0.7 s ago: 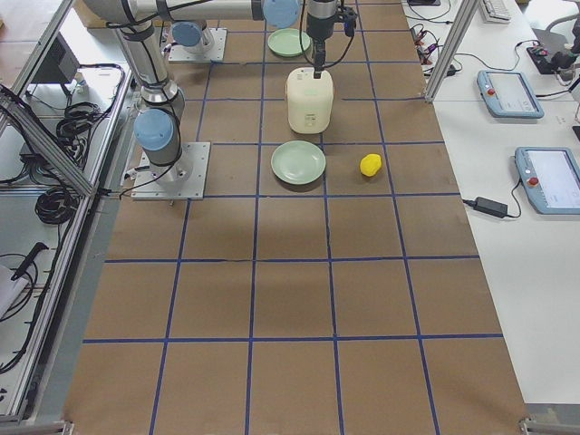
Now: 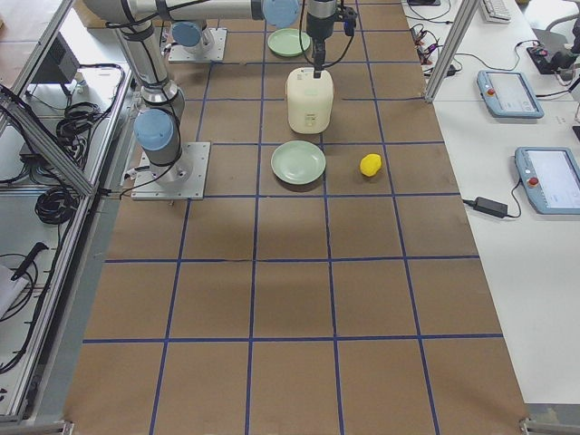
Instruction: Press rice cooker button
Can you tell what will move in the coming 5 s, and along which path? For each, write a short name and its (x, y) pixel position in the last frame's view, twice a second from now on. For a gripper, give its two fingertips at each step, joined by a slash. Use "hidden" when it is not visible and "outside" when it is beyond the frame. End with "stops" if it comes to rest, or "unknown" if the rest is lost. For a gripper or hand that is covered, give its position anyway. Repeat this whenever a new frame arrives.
black robot gripper: (315, 78)/(319, 78) (315, 77)/(319, 77) (315, 76)/(319, 76) (317, 78)/(321, 78) (321, 84)/(324, 84) (319, 85)/(323, 85) (318, 86)/(321, 86) (316, 89)/(320, 89) (315, 91)/(319, 91) stops

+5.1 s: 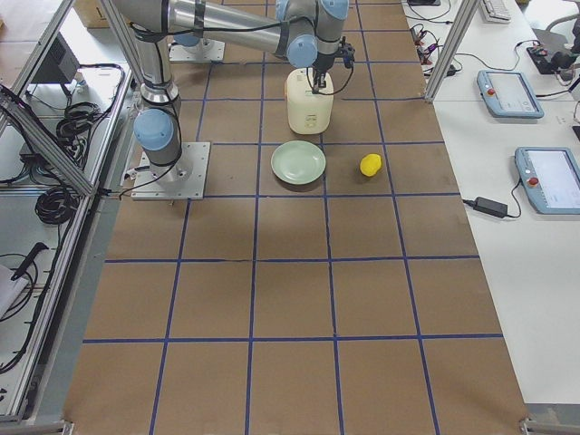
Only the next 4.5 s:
cream rice cooker: (309, 100) (309, 96) (309, 92) (309, 88) stops
black robot gripper: (314, 93)/(317, 93) (316, 75)/(319, 75) (319, 69)/(322, 69) (323, 71)/(326, 71) stops

